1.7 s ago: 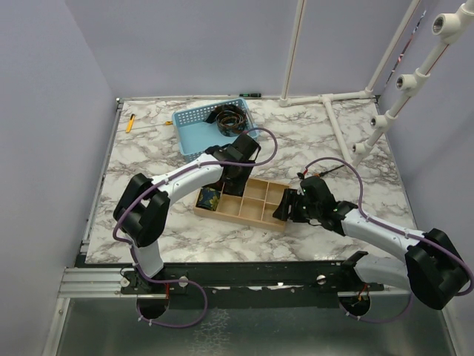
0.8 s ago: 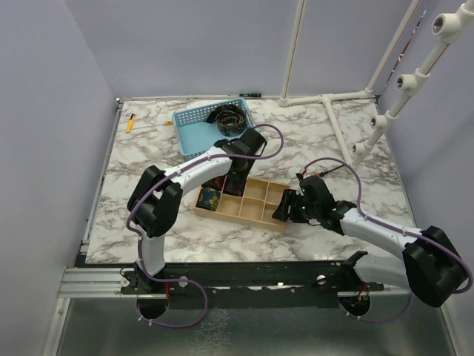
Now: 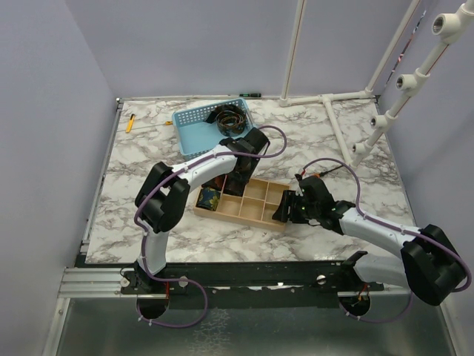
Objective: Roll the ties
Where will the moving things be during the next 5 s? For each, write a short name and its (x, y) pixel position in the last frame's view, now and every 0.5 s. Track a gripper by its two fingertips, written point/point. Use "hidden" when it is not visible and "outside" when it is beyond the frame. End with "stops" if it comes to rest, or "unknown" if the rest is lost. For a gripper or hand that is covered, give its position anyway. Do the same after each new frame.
rolled blue and yellow tie: (208, 199) (208, 199) (208, 199) (208, 199) (208, 199) (208, 199) (207, 199) (205, 203) (202, 210) (203, 212) (205, 213)
rolled black and red tie: (213, 182) (213, 182) (213, 182) (213, 182) (213, 182) (213, 181) (211, 180) (208, 184) (204, 189) (204, 191) (207, 192)
rolled dark brown tie: (234, 186) (234, 186) (234, 186) (234, 186) (234, 186) (234, 186) (233, 186) (230, 189) (226, 193) stops
robot's left gripper: (236, 179)/(242, 182) (230, 176)/(242, 183) (224, 180)/(238, 187) (227, 183)/(238, 189) (230, 183)/(240, 187) (234, 183)/(239, 185) (234, 184)/(239, 186) (231, 188)/(235, 190) (228, 193)/(233, 195) (228, 195)/(233, 197) (223, 190)/(242, 196)

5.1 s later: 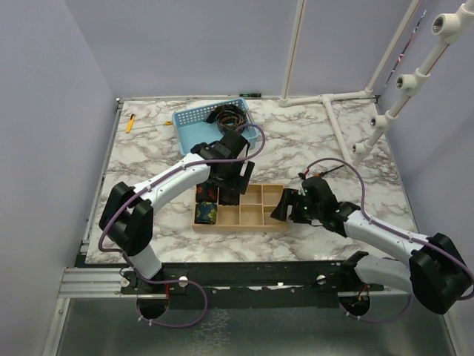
wooden compartment tray: (239, 207) (239, 207) (239, 207) (238, 207) (236, 206) (236, 206) (236, 206) (235, 206) (237, 202) (246, 194) (256, 186)
rolled blue and yellow tie: (205, 213) (205, 213) (205, 213) (204, 213) (202, 213) (202, 213) (202, 213) (201, 213) (203, 208) (212, 197) (223, 186)
rolled black and red tie: (207, 192) (207, 192) (207, 192) (206, 192) (204, 192) (204, 192) (204, 192) (203, 191) (205, 186) (214, 176) (226, 165)
rolled dark brown tie: (229, 195) (229, 195) (229, 195) (228, 194) (226, 193) (226, 193) (226, 193) (225, 192) (227, 188) (236, 179) (247, 170)
robot's left gripper: (222, 185)/(243, 192) (224, 180)/(243, 184) (223, 188)/(234, 191) (221, 190)/(233, 192) (217, 185)/(237, 190) (215, 182)/(236, 187) (194, 173)/(218, 174) (189, 194)/(210, 191) stops
robot's right gripper: (272, 215)/(288, 217) (270, 208)/(286, 209) (270, 208)/(286, 209) (272, 213)/(287, 215) (272, 213)/(287, 215) (272, 213)/(287, 215) (273, 212)/(288, 213) (271, 220)/(284, 223) (270, 217)/(276, 220) (269, 209)/(275, 213) (301, 198)/(306, 202)

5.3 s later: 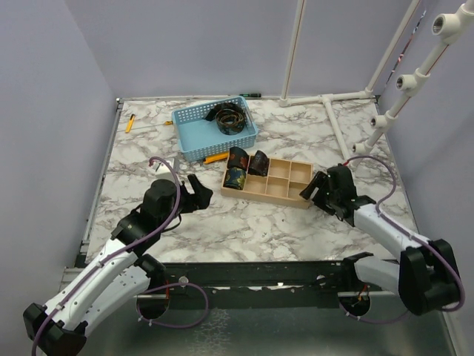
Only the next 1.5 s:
robot's left gripper: (190, 193)/(211, 190) (173, 181)/(199, 174) (165, 179)/(191, 169) (165, 179)/(191, 169)
robot's right gripper: (302, 193)/(318, 203) (296, 186)/(315, 185) (304, 168)/(325, 174) (303, 167)/(322, 174)

